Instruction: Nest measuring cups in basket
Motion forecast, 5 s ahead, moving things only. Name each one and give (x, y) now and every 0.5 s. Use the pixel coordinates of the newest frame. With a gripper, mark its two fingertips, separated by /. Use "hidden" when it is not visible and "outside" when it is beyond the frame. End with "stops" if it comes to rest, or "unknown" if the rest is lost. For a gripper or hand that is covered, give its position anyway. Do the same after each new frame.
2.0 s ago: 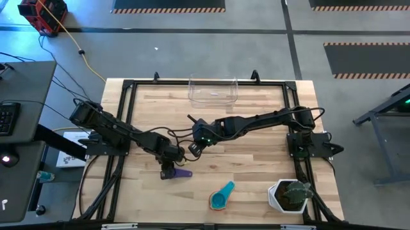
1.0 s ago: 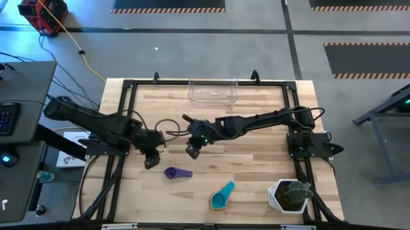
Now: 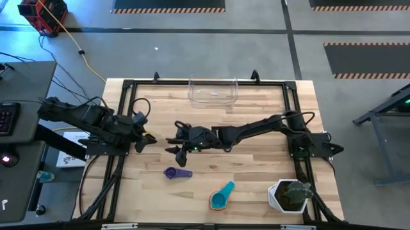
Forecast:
purple measuring cup: (177, 173) (177, 173) (177, 173) (177, 173) (177, 173) (177, 173) (179, 172) (182, 170) (186, 167) stops
robot's right gripper: (166, 148)/(168, 142) (161, 148)/(163, 142) (162, 162)/(164, 156) (168, 167)/(170, 161) (170, 170)/(172, 164) (172, 171)/(173, 165) (174, 167)/(174, 167) (174, 165)/(174, 165) (181, 160)/(181, 160) (181, 163)/(181, 163) (181, 165)/(181, 161)

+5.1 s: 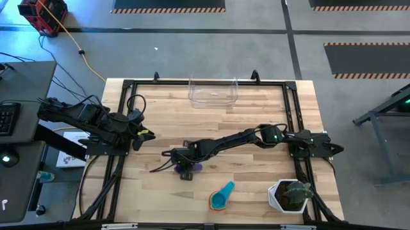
purple measuring cup: (188, 168) (187, 167) (192, 165) (208, 180) (218, 190) (219, 193) stops
robot's right gripper: (181, 166)/(181, 162) (181, 165)/(181, 164) (185, 163)/(185, 163) (201, 173)/(201, 173) (214, 191)/(214, 191) (218, 198)/(218, 198) (215, 196)/(215, 195) (215, 196)/(213, 193) (211, 191)/(210, 187) (205, 182)/(205, 179) (201, 176)/(201, 173)

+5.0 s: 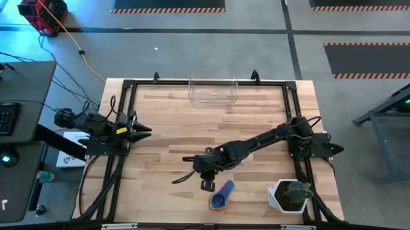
robot's left gripper: (151, 130)/(151, 134) (158, 134)/(158, 138) stops
robot's right gripper: (201, 176)/(201, 173) (198, 173)/(198, 170) (198, 174)/(198, 171) (198, 174)/(198, 171) (201, 181)/(200, 173) (221, 191)/(214, 180) (230, 194)/(222, 184) (230, 195)/(222, 185) (230, 195)/(222, 186) (231, 197)/(223, 187) (232, 193)/(224, 184)

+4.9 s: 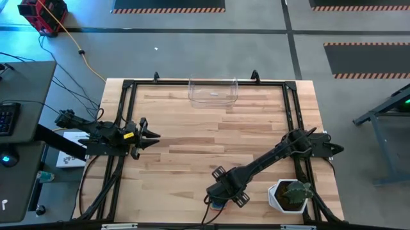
purple measuring cup: (221, 195) (221, 195) (215, 185) (208, 174) (203, 164) (201, 152) (201, 141) (200, 125) (202, 92) (209, 85) (214, 90)
teal measuring cup: (222, 195) (222, 195) (215, 185) (208, 175) (203, 164) (201, 153) (201, 141) (199, 126) (202, 93) (209, 85) (213, 90)
red-orange measuring cup: (220, 197) (220, 197) (214, 187) (208, 176) (203, 166) (201, 154) (200, 142) (199, 126) (201, 94) (208, 87) (213, 92)
robot's right gripper: (232, 194)/(224, 184) (231, 192)/(225, 185) (228, 192)/(224, 187) (220, 184)/(219, 178) (214, 169)/(214, 164) (212, 159)/(213, 154) (210, 151)/(212, 147) (208, 138)/(211, 134) (206, 104)/(209, 100) (216, 90)/(218, 86) (223, 97)/(225, 94)

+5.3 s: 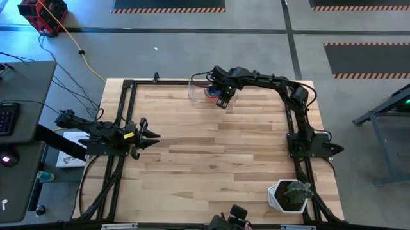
robot's right gripper: (223, 99)/(225, 95) (222, 100)/(225, 94) (215, 93)/(219, 88) (211, 107)/(213, 101) (232, 119)/(233, 113) (251, 131)/(251, 125) (260, 132)/(259, 126) (257, 128)/(256, 123) stops

